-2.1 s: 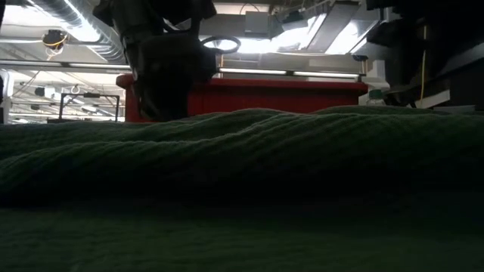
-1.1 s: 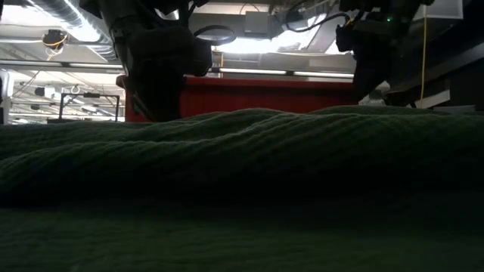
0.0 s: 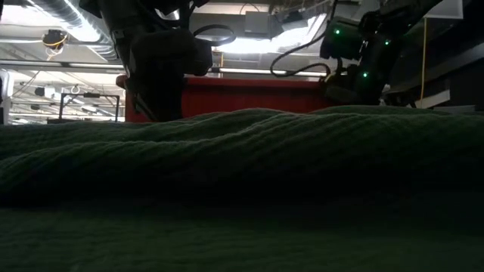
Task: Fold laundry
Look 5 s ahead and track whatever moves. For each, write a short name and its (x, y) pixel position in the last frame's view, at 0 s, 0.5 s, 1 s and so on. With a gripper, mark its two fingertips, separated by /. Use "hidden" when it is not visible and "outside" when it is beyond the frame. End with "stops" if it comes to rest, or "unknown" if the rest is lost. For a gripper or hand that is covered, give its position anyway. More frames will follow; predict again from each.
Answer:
dark green garment: (246, 193) (249, 191) (251, 190) stops
robot's left gripper: (183, 147)/(183, 147) (183, 143)/(183, 143) (169, 116)/(169, 116) (179, 115)/(179, 115) (180, 122)/(182, 122) (103, 133)/(104, 132) (63, 175)/(69, 172) (88, 175)/(95, 168) (151, 161)/(162, 153) (155, 170)/(158, 169) (154, 154)/(154, 154)
robot's right gripper: (337, 144)/(345, 145) (342, 139)/(343, 139) (350, 89)/(350, 89) (366, 70)/(366, 70) (369, 73)/(369, 73) (374, 77)/(374, 77) stops

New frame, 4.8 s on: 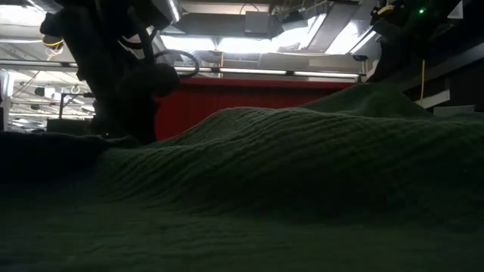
dark green garment: (253, 190) (252, 189) (253, 189) (253, 190) (253, 190) (253, 190) (253, 190) (250, 187) (248, 184) (247, 184) (244, 187)
robot's left gripper: (156, 165)/(156, 165) (144, 144)/(144, 144) (140, 149)/(141, 149) (128, 153)/(132, 152) (117, 156)/(122, 155) (153, 143)/(156, 142) (152, 163)/(156, 164) (112, 129)/(112, 129) (86, 110)/(86, 110) (94, 110)/(94, 111) (97, 107)/(100, 114)

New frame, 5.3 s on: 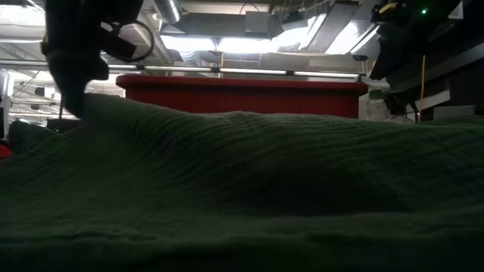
robot's left gripper: (70, 105)/(72, 112) (41, 99)/(40, 105) (90, 99)/(95, 105) (103, 101)/(109, 105) (81, 109)/(87, 112) (57, 112)/(65, 115) (64, 78)/(69, 77) (99, 47)/(104, 41) (123, 11)/outside outside outside
robot's right gripper: (374, 77)/(379, 77) (377, 47)/(380, 53) (381, 47)/(381, 56) (357, 92)/(359, 96) (336, 132)/(339, 129) (337, 133)/(340, 128) (318, 105)/(322, 103) (324, 83)/(328, 82) (329, 70)/(331, 71) (373, 24)/(361, 31) outside

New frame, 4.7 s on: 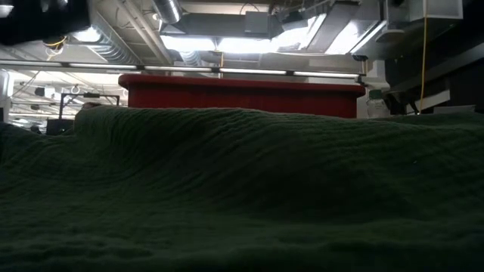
dark green garment: (242, 192) (242, 192) (242, 192) (242, 192) (242, 192) (242, 192) (244, 193) (243, 148) (231, 129) (223, 136) (223, 142)
robot's left gripper: outside outside outside outside outside outside outside outside outside (33, 88)/(33, 88) (71, 92)/(71, 92)
robot's right gripper: outside/(398, 3) outside outside outside outside outside outside outside (468, 50)/(468, 50) (403, 83)/(403, 82) (395, 92)/(394, 91)

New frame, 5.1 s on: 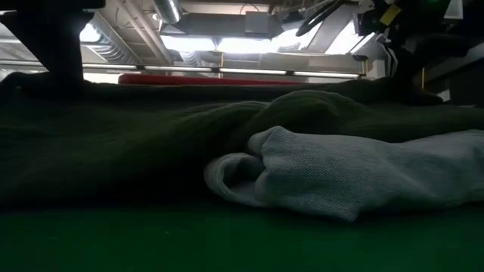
dark green garment: (223, 143) (227, 146) (227, 153) (227, 153) (227, 153) (227, 153) (228, 154) (230, 155) (231, 157) stops
robot's left gripper: (75, 93)/(75, 93) (81, 93)/(82, 97) (29, 96)/(30, 103) outside outside outside outside outside outside outside (69, 46)/(74, 44)
robot's right gripper: (395, 92)/(394, 91) (402, 94)/(400, 93) (402, 95)/(395, 89) (415, 97)/(405, 90) (430, 99)/(418, 94) (431, 102)/(418, 99) (455, 106)/(433, 106) outside/(469, 149) outside outside/(469, 104) (444, 42)/(420, 50)

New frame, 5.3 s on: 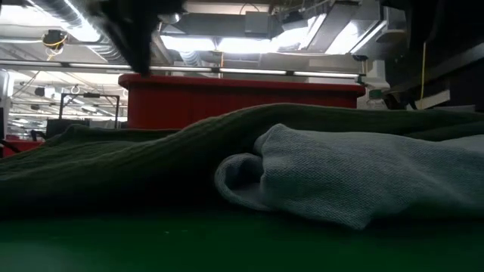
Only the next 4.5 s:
dark green garment: (233, 159) (233, 159) (233, 159) (233, 159) (233, 159) (233, 159) (233, 159) (238, 156) (246, 150) (251, 146)
robot's left gripper: (139, 75)/(145, 77) (159, 86)/(164, 88) (156, 79)/(158, 79) (170, 66)/(173, 64) (174, 64)/(178, 62) (175, 64)/(179, 62) (175, 64)/(178, 62) (181, 67)/(185, 65) (187, 73)/(195, 72) (181, 75)/(185, 72)
robot's right gripper: (441, 39)/(417, 48) (409, 48)/(389, 50) (322, 92)/(318, 91) (301, 124)/(300, 121) (309, 147)/(309, 144) (317, 161)/(316, 158) (313, 130)/(312, 130) (320, 93)/(320, 93) (354, 62)/(353, 62) (446, 41)/(445, 42)

